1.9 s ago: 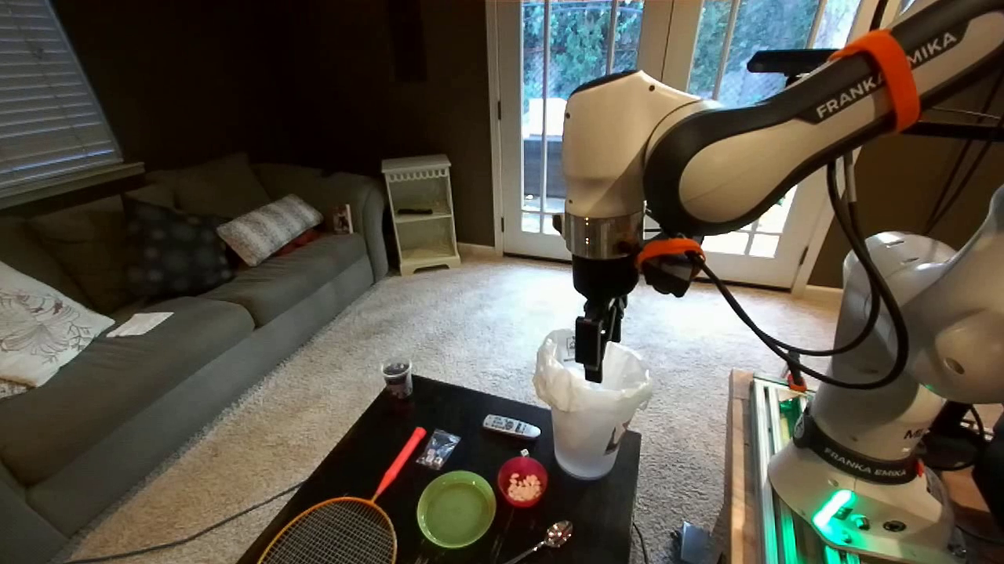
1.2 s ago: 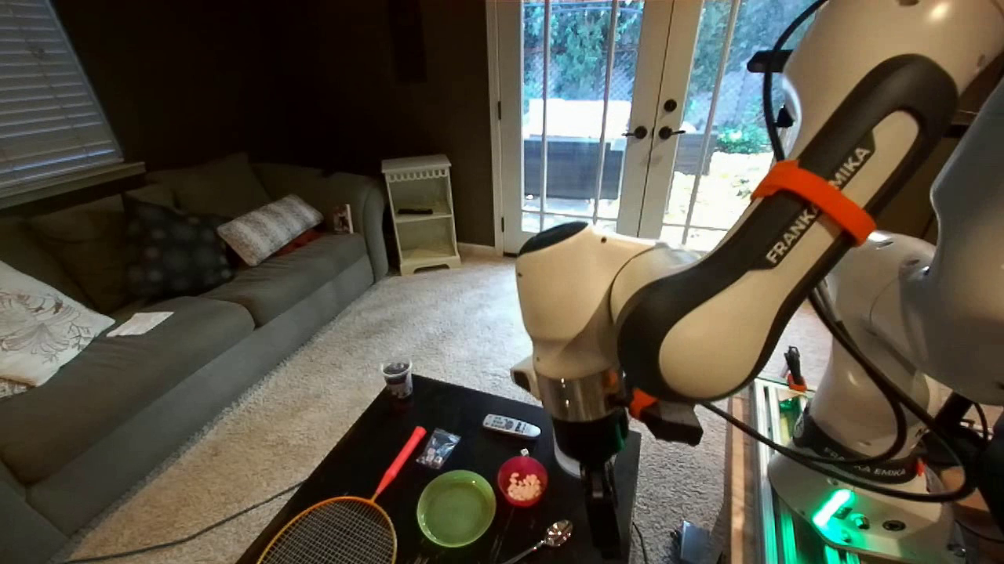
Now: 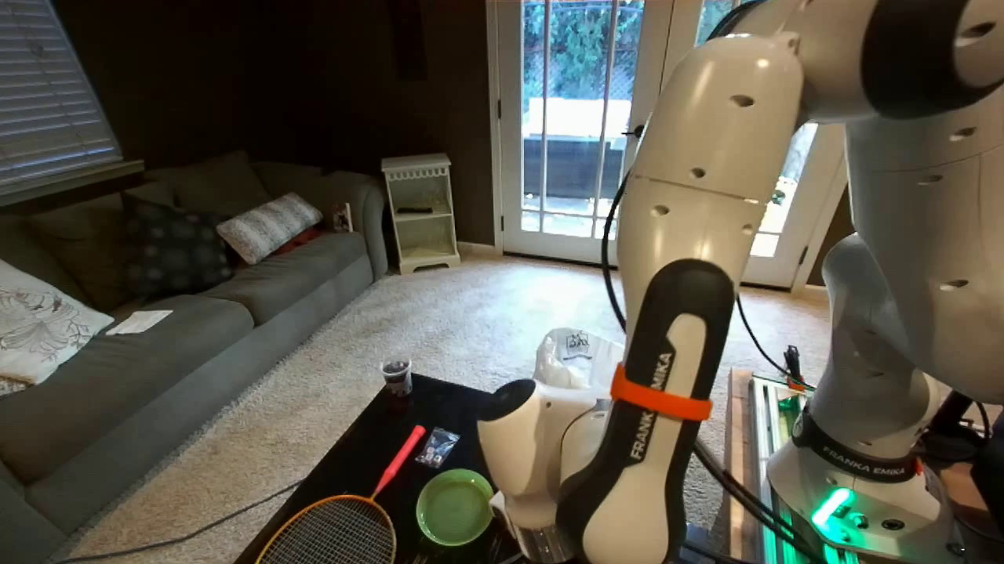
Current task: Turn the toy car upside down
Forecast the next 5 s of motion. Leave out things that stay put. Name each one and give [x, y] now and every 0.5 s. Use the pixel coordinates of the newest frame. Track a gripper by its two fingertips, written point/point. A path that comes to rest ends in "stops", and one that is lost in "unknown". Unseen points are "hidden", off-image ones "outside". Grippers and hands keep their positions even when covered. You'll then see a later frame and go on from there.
gripper: outside outside outside outside [524, 559]/outside [529, 562]/outside outside outside outside outside outside

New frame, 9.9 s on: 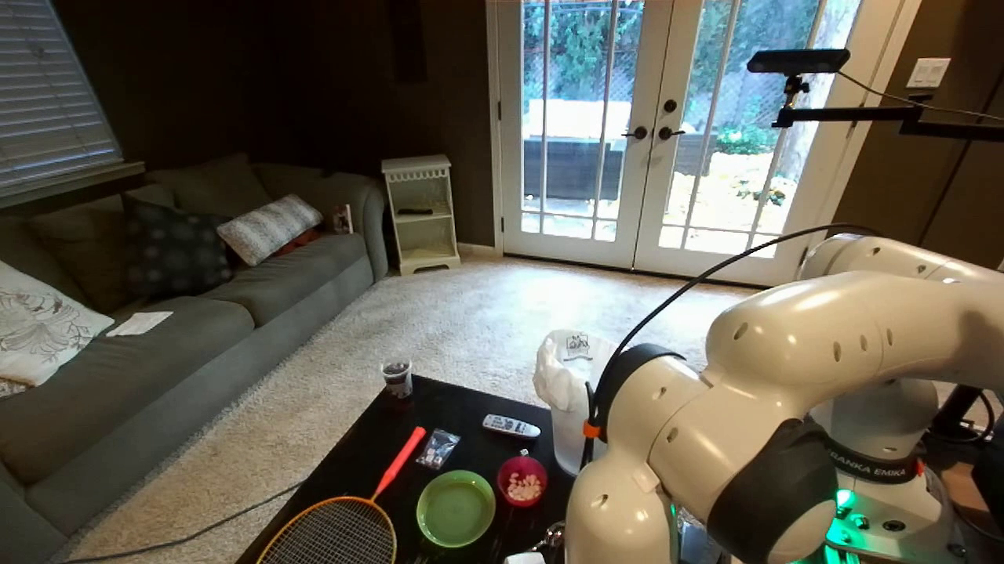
gripper: outside outside [476, 555]/outside outside [454, 562]/outside [450, 562]/outside outside outside outside [462, 557]/outside [464, 562]/outside

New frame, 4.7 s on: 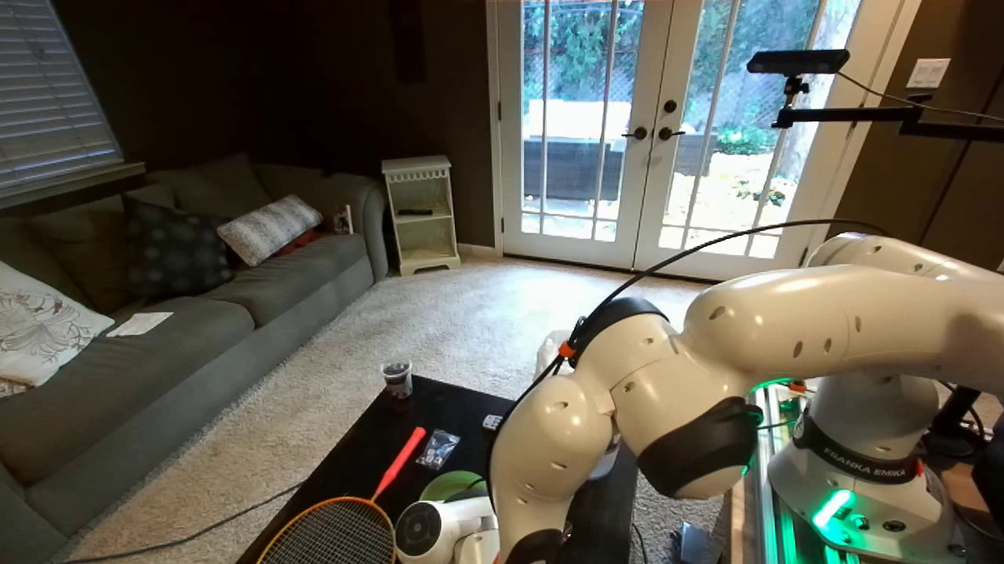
gripper: [465, 557]/outside outside outside outside outside outside outside outside outside outside outside

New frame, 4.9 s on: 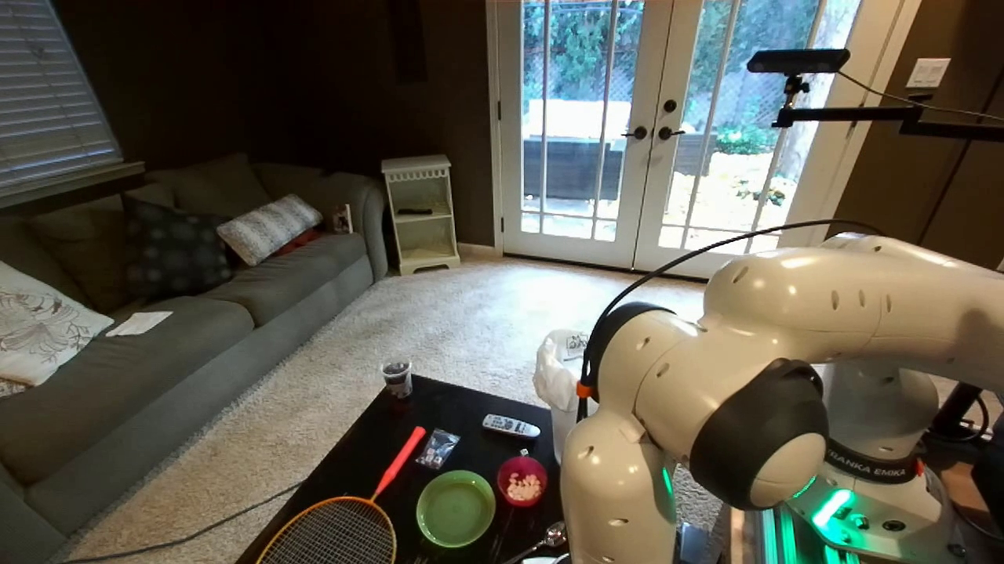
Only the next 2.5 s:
gripper: outside outside outside outside outside [522, 553]/outside

